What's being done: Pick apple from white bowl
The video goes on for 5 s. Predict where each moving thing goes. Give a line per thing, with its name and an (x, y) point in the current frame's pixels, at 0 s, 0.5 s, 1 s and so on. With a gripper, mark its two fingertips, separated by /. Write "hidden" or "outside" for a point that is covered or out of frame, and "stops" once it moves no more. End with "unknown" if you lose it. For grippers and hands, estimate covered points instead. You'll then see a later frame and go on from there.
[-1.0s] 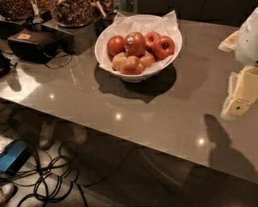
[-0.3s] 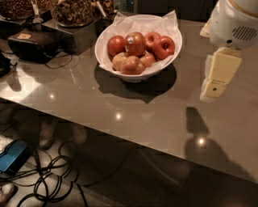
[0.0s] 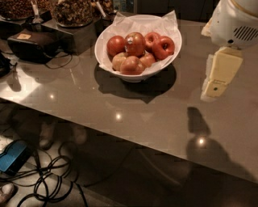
robot gripper: (206, 99)/(202, 34) (186, 75)/(190, 16) (169, 62)/(177, 7) (155, 54)/(163, 2) (150, 51)/(160, 0) (141, 46)/(150, 1) (132, 40)/(142, 1) (132, 38)/(141, 3) (132, 39)/(141, 9) (132, 42)/(141, 15) (133, 45)/(141, 19)

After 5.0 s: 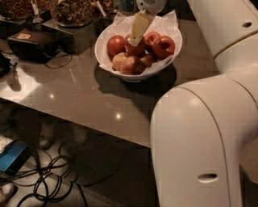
red apple with sticker: (135, 44) (135, 44) (135, 44) (135, 44) (135, 44) (135, 44) (135, 44) (135, 44) (135, 44) (133, 41) (132, 34)
robot gripper: (133, 45)/(141, 19) (132, 48)/(141, 22) (132, 50)/(140, 24) (131, 52)/(139, 27) (130, 54)/(138, 29) (130, 54)/(137, 32) (130, 54)/(137, 35) (131, 53)/(137, 37) (131, 54)/(137, 38) (128, 50)/(135, 34) (128, 44)/(135, 27)

